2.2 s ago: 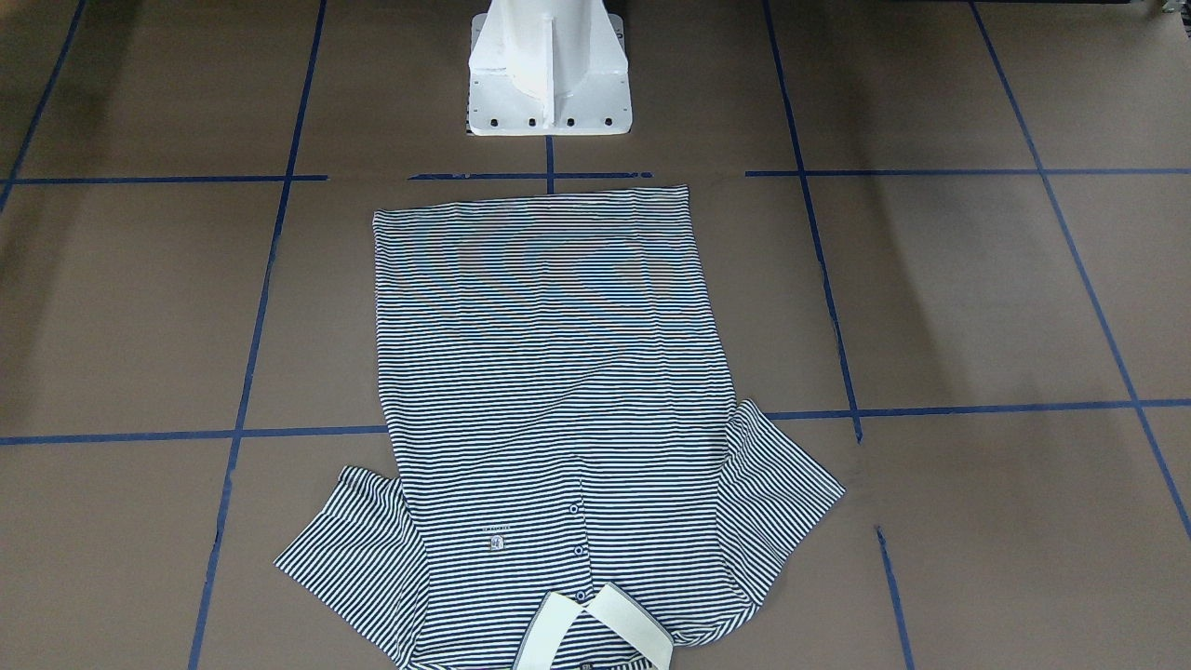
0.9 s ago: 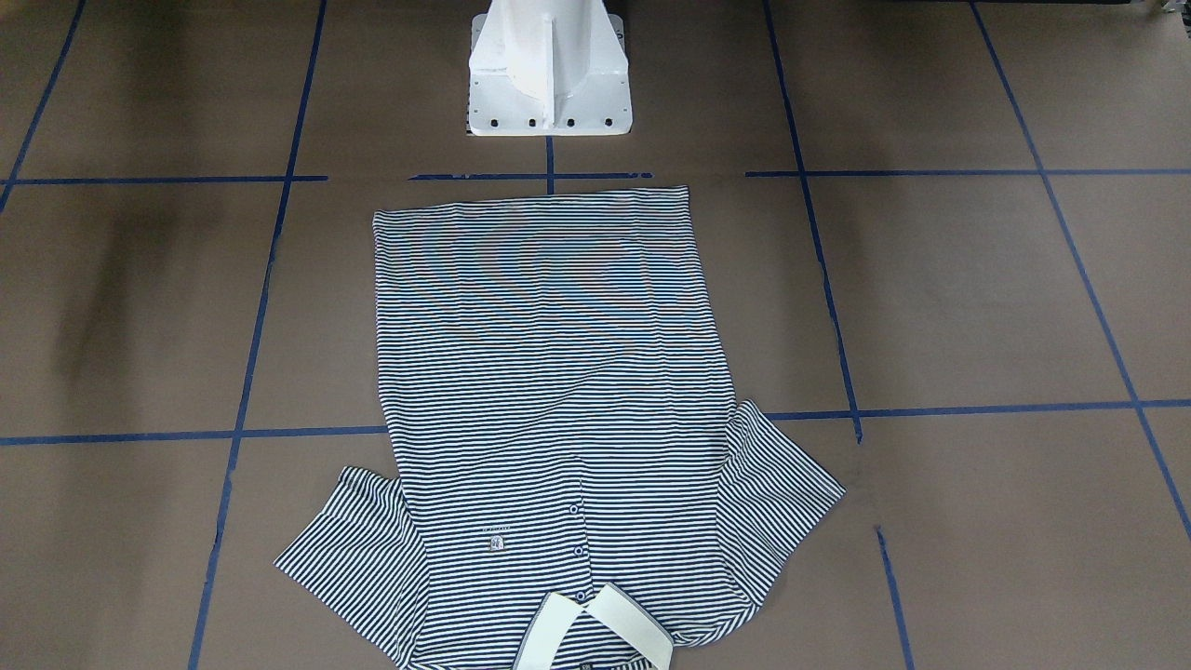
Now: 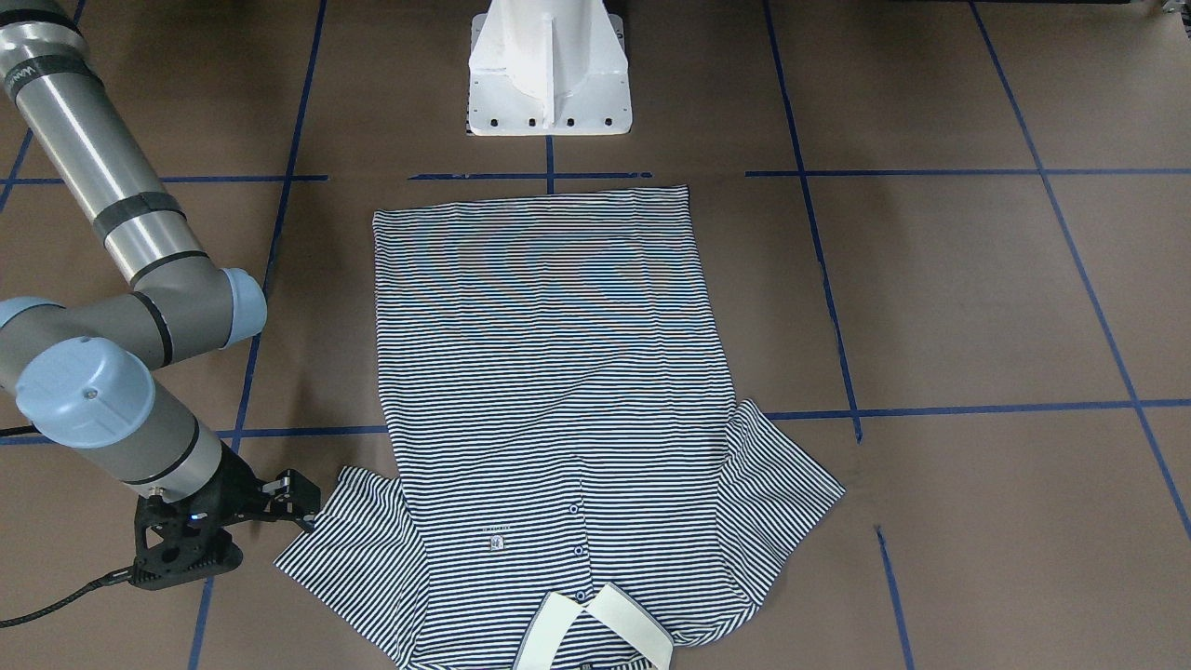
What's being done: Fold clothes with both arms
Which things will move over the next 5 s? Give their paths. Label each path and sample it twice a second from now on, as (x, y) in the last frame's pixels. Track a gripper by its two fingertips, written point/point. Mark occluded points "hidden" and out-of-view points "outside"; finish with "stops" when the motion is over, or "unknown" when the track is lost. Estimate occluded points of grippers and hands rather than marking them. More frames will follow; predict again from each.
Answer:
robot's left gripper: outside outside outside outside outside outside outside outside outside (1146, 421)/(1067, 404) (935, 441)/(869, 447)
robot's right gripper: (310, 527)/(234, 547) (327, 546)/(251, 564) (325, 549)/(251, 566) (318, 555)/(265, 567) (305, 565)/(301, 566) (355, 540)/(353, 541) (422, 520)/(420, 521) (496, 536)/(492, 537) (525, 525)/(476, 542) (490, 505)/(409, 531) (360, 447)/(271, 476)

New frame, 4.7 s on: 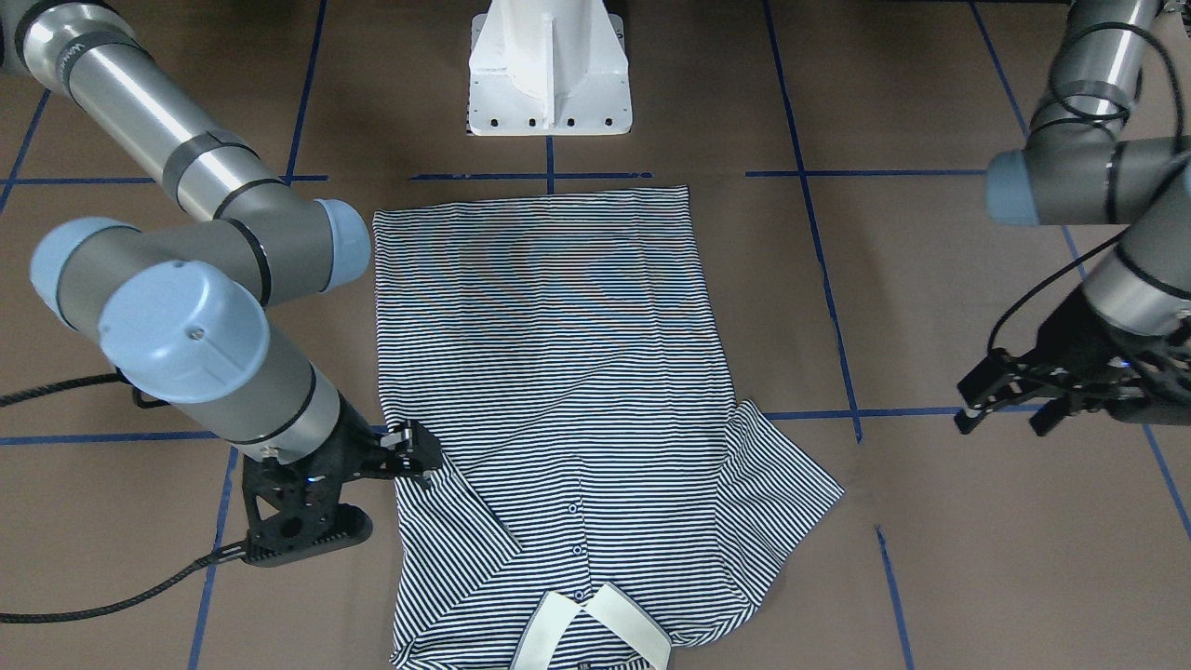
robot's left gripper: (1039, 432)/(967, 428) (899, 451)/(835, 461) (862, 465)/(799, 477) (858, 481)/(795, 492) (853, 489)/(802, 498) (820, 501)/(810, 503) (769, 516)/(768, 516) (691, 514)/(689, 515) (659, 522)/(654, 525) (663, 488)/(602, 506) (698, 392)/(630, 403)
robot's right gripper: (431, 483)/(346, 507) (320, 427)/(229, 459) (312, 420)/(223, 452) (319, 418)/(231, 450) (321, 418)/(233, 450) (319, 418)/(232, 450) (317, 418)/(230, 449) (318, 418)/(231, 449) (319, 417)/(232, 448) (321, 408)/(236, 437) (351, 308)/(275, 323)

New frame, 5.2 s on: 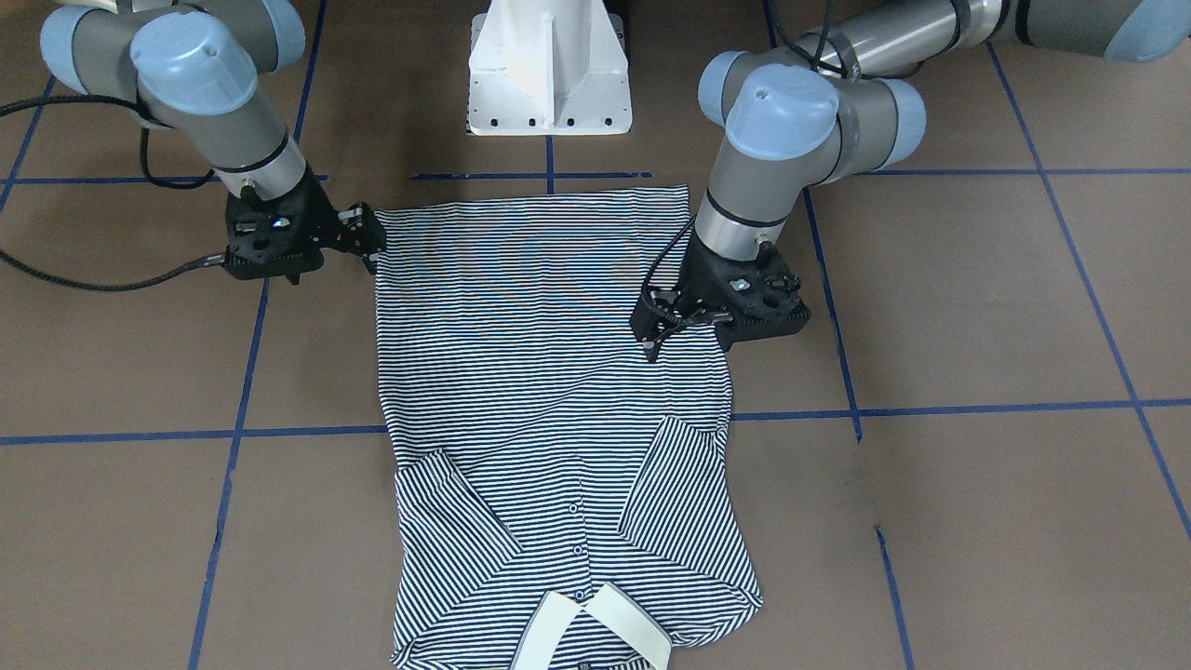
robot's left gripper: (717, 352)/(649, 362) (741, 288)/(674, 293) (736, 277)/(670, 280) (735, 276)/(669, 279) (732, 276)/(666, 278) (731, 276)/(665, 278) (731, 276)/(665, 278) (731, 276)/(664, 278) (731, 270)/(667, 274) (704, 210)/(653, 226) (685, 172)/(640, 194)
robot's right gripper: (372, 273)/(301, 283) (411, 221)/(351, 227) (411, 211)/(353, 215) (414, 214)/(358, 217) (407, 220)/(357, 223) (403, 223)/(356, 225) (402, 222)/(360, 223) (385, 222)/(381, 222) (387, 219)/(385, 219) stops

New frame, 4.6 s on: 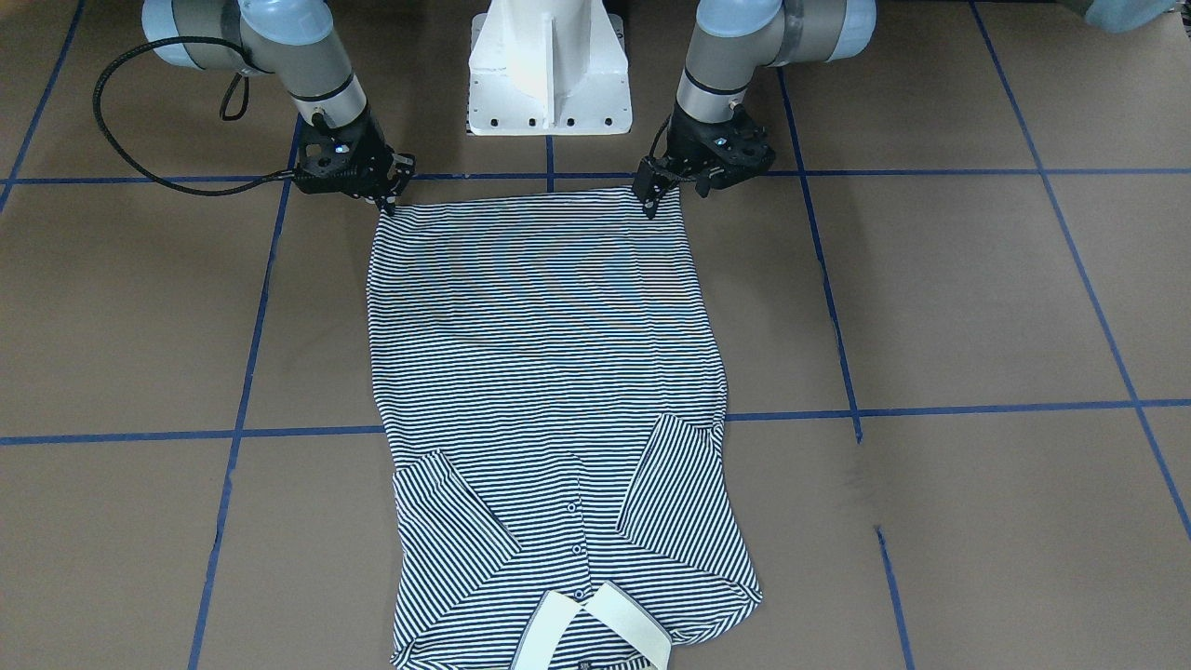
striped polo shirt: (555, 434) (555, 434) (555, 434) (555, 434) (555, 434) (555, 415) (554, 379) (553, 322) (556, 343) (559, 371) (562, 395)
robot's left gripper: (698, 199)/(649, 217) (685, 172)/(640, 195) (691, 176)/(648, 199) (689, 181)/(652, 201) (669, 191)/(664, 193) (664, 173)/(663, 173) (656, 110)/(655, 111) (665, 55)/(664, 55) (679, 98)/(678, 98) (700, 181)/(699, 181) (738, 292)/(737, 292)
robot's right gripper: (392, 213)/(390, 214) (393, 212)/(391, 212) (394, 211)/(392, 211) (393, 211)/(392, 211) (393, 212)/(391, 212) (388, 202)/(386, 202) (398, 136)/(397, 136) (396, 86)/(395, 86) (411, 150)/(410, 150) (406, 241)/(404, 241) (397, 346)/(395, 346)

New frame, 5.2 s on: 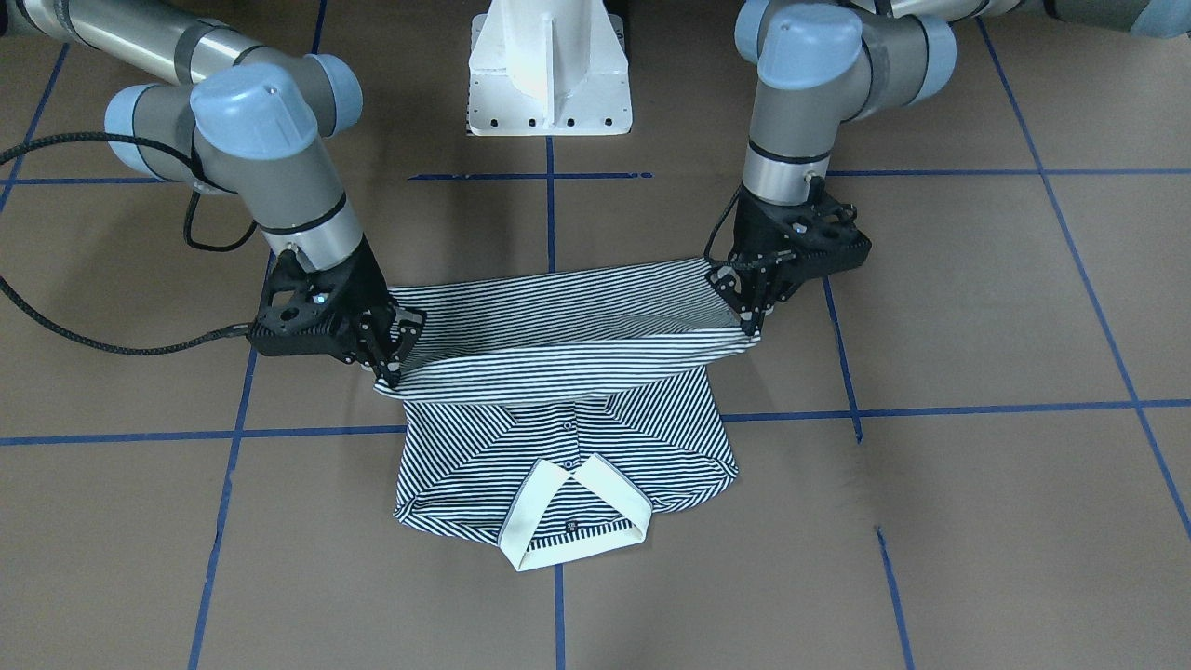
striped polo shirt: (564, 404) (565, 409) (565, 414) (566, 417) (566, 418) (566, 419) (566, 419) (566, 419) (555, 410) (537, 394) (519, 379)
robot's left gripper: (750, 335)/(749, 335) (770, 410)/(769, 410) (773, 427)/(772, 427) (760, 434)/(759, 434) (759, 439)/(746, 445) (780, 418)/(719, 444) (772, 394)/(709, 420) (769, 387)/(706, 414) stops
robot's right gripper: (396, 384)/(394, 384) (391, 473)/(389, 473) (390, 499)/(388, 498) (404, 504)/(402, 503) (419, 501)/(381, 499) (435, 461)/(364, 459) (419, 373)/(356, 370) (425, 332)/(366, 331) (427, 327)/(375, 326) (403, 328)/(398, 328) (373, 278)/(371, 278)

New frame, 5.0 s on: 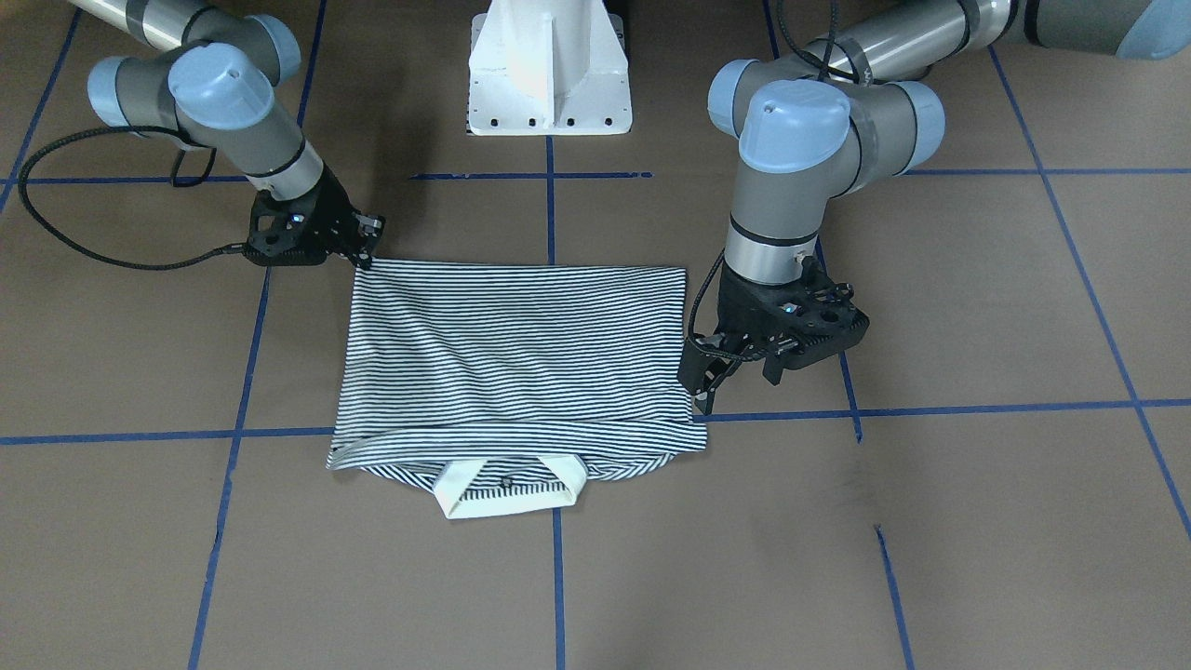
striped polo shirt: (517, 378) (491, 331) (464, 284) (447, 253) (447, 253) (447, 253) (447, 253) (447, 253) (454, 257) (479, 269) (515, 300)
robot's left gripper: (767, 384)/(704, 411) (764, 378)/(700, 404) (749, 368)/(686, 392) (671, 273)/(617, 296) (637, 211)/(593, 239) (635, 208)/(596, 236) (642, 224)/(607, 251) (641, 229)/(611, 253) (627, 243)/(627, 243) (657, 276)/(656, 277) (685, 355)/(684, 356)
robot's right gripper: (370, 269)/(369, 269) (369, 157)/(368, 157) (389, 99)/(379, 99) (414, 112)/(365, 116) (421, 133)/(366, 140) stops

